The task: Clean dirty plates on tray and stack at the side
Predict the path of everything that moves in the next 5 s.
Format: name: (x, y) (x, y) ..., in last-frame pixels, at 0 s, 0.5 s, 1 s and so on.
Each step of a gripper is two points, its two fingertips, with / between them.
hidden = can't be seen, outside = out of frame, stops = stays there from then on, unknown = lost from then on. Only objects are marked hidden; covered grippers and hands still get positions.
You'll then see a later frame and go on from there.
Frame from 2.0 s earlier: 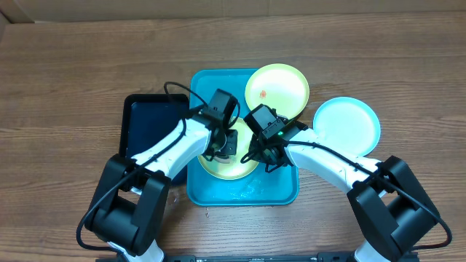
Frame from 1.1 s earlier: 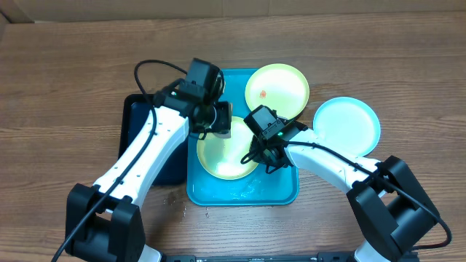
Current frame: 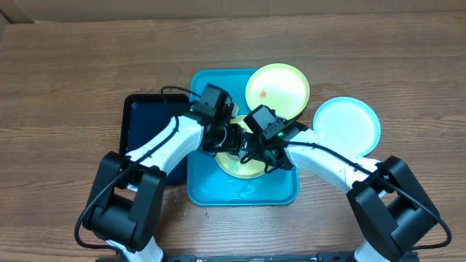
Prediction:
yellow plate: (243, 146) (242, 146) (242, 146) (243, 146) (239, 146) (233, 145) (232, 144) (230, 140) (227, 130) (224, 119) (194, 92)
dark green sponge: (237, 144) (236, 139) (233, 143) (233, 147) (232, 142) (222, 129) (206, 117) (192, 113) (180, 133) (167, 152) (163, 159)
robot's left gripper: (237, 144)/(238, 144) (237, 132)/(237, 132) (233, 136)/(233, 137) (234, 145)/(234, 145) (235, 143)/(236, 143) (224, 137)/(224, 137) (229, 146)/(229, 146) (167, 121)/(167, 121) (154, 156)/(156, 155) (151, 143)/(174, 135) (113, 136)/(144, 125)
robot's right gripper: (246, 152)/(277, 161) (245, 152)/(276, 160) (244, 151)/(275, 160) (247, 152)/(278, 160) (248, 155)/(276, 163) (259, 160)/(264, 161) (261, 160)/(264, 161) (261, 159)/(262, 160) (258, 158)/(263, 159) (263, 140)/(263, 140) (224, 109)/(224, 109)

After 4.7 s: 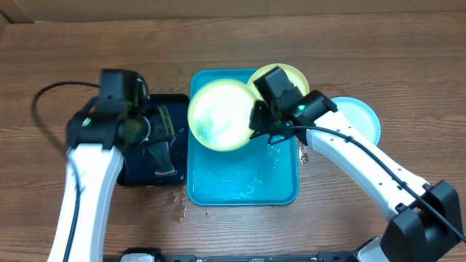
yellow plate: (224, 115) (180, 80) (145, 51) (146, 47) (147, 49) (159, 69) (198, 91) (280, 92) (348, 108) (346, 124) (346, 127)
robot's left gripper: (144, 131)/(168, 122) (107, 146)/(139, 134) (111, 155)/(143, 143) (113, 155)/(145, 143) (114, 155)/(146, 143) (115, 154)/(147, 143) (116, 155)/(149, 143) (117, 154)/(149, 142) (117, 152)/(149, 140) stops
robot's right gripper: (257, 120)/(257, 120) (208, 112)/(208, 112) (193, 57)/(193, 57) (189, 54)/(189, 53) (189, 53)/(189, 53) (195, 69)/(195, 69) (225, 91)/(225, 91) (336, 91)/(336, 91) (378, 136)/(378, 136) (373, 149)/(373, 149) (351, 126)/(369, 141)

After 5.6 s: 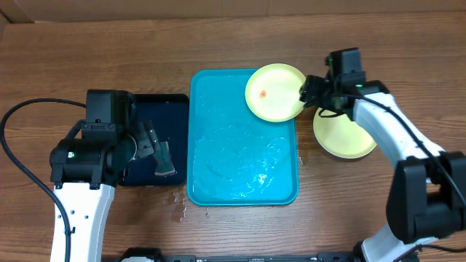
yellow plate with red stain: (277, 92) (277, 92) (275, 95) (262, 110) (242, 131) (240, 136) stops
robot's left gripper: (117, 148)/(149, 136) (116, 148)/(149, 135) (116, 148)/(149, 135) (116, 147)/(150, 134) (136, 143)/(142, 141) (150, 150)/(150, 150) (153, 168)/(168, 162) (161, 162)/(172, 158) (157, 165)/(169, 162) (151, 154)/(164, 151) (155, 163)/(167, 160)
robot's right gripper: (302, 93)/(322, 99) (305, 95)/(319, 99) (308, 99)/(308, 99) (296, 117)/(296, 117) (273, 137)/(273, 137) (276, 144)/(276, 144) stops

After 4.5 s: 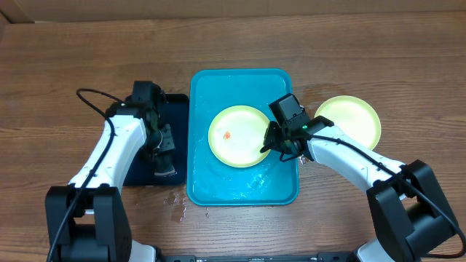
yellow plate with red stain: (240, 136) (240, 136) (240, 136) (240, 136) (240, 136) (239, 136) (239, 136) (239, 136) (237, 139) (234, 141) (229, 141)
dark green sponge: (163, 159) (164, 159) (162, 153) (163, 141) (165, 134) (165, 136) (166, 136) (162, 123) (158, 108) (170, 102) (208, 115)
robot's left gripper: (151, 154)/(164, 151) (155, 163)/(167, 160) (158, 144)/(158, 144) (156, 128)/(156, 128) (162, 134)/(162, 134) (158, 135)/(171, 134) (157, 133)/(169, 132) (159, 130)/(160, 130) (152, 104)/(153, 104) (165, 101)/(165, 101) (210, 115)/(210, 115)
robot's right gripper: (273, 142)/(276, 142) (274, 142)/(276, 142) (269, 140)/(280, 144) (269, 140)/(280, 143) (270, 138)/(281, 142) (272, 142)/(274, 143) (273, 143)/(273, 143) (273, 144)/(273, 144) (270, 149)/(270, 149) (267, 150)/(267, 150) (263, 149)/(263, 149)

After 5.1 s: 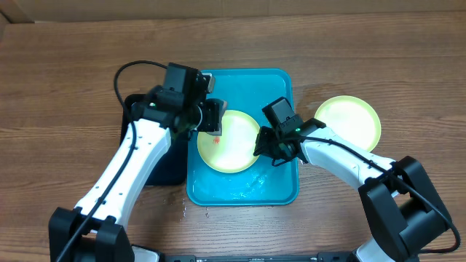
dark green sponge: (216, 118) (218, 122) (218, 125) (218, 128) (223, 140) (229, 140) (220, 132) (221, 132) (245, 125) (211, 135) (218, 140)
robot's left gripper: (213, 117)/(214, 117) (216, 122)/(216, 122) (218, 124)/(219, 124) (218, 128)/(218, 128) (219, 140)/(219, 140) (237, 130)/(237, 130) (220, 125)/(220, 125) (220, 133)/(221, 133) (244, 125)/(244, 125) (212, 134)/(212, 134) (220, 141)/(220, 141)

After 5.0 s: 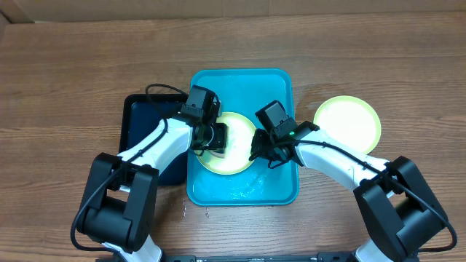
dark green sponge: (218, 140) (229, 128) (216, 137) (212, 136) (217, 124) (213, 140) (233, 147) (236, 139) (221, 139) (193, 146) (165, 153)
robot's left gripper: (220, 141)/(220, 141) (237, 129)/(237, 129) (208, 137)/(208, 137) (224, 145)/(224, 145) (219, 123)/(219, 123) (212, 141)/(213, 141) (234, 148)/(234, 148) (243, 146)/(243, 146) (199, 130)/(200, 130) (160, 140)/(160, 140) (152, 152)/(176, 142)

